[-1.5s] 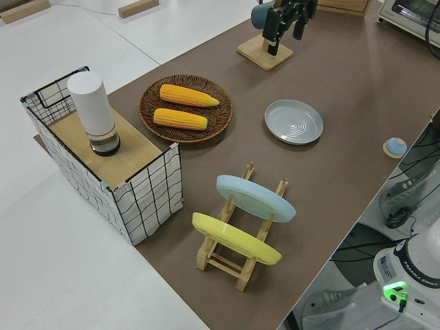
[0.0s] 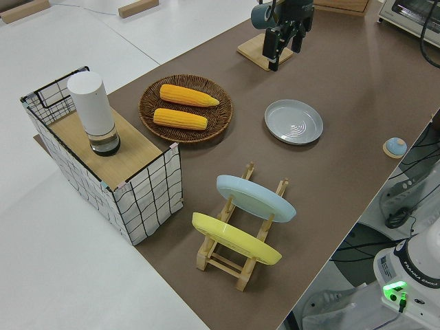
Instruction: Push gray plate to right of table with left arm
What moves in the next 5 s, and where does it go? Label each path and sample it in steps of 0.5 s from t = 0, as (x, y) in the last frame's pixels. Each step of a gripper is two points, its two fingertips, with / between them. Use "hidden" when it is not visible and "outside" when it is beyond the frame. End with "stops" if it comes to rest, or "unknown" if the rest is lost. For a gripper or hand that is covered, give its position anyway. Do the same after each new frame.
gray plate: (294, 122) (294, 122) (294, 122) (294, 122) (295, 121) (299, 119) (302, 116) (311, 111) (328, 100) (352, 84) (376, 67)
robot gripper: (273, 70)/(296, 52) (271, 94)/(292, 77) (269, 119)/(288, 102) (271, 140)/(289, 122) (275, 146)/(290, 131) (280, 142)/(290, 132) (284, 137)/(290, 132) (296, 130)/(299, 127) (316, 118)/(318, 116) (344, 101)/(346, 98) (371, 83)/(373, 81)

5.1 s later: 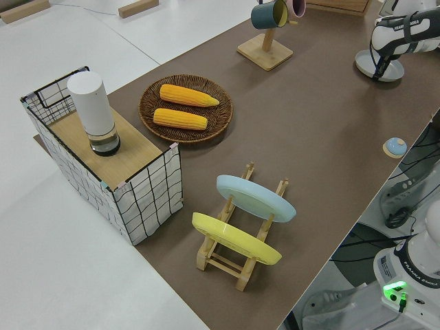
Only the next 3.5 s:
robot gripper: (375, 80)/(377, 78) (362, 80)/(368, 73) (349, 79)/(360, 69) (334, 78)/(349, 63) (307, 72)/(328, 58) (281, 66)/(307, 52) (267, 54)/(296, 41) (266, 45)/(295, 33)

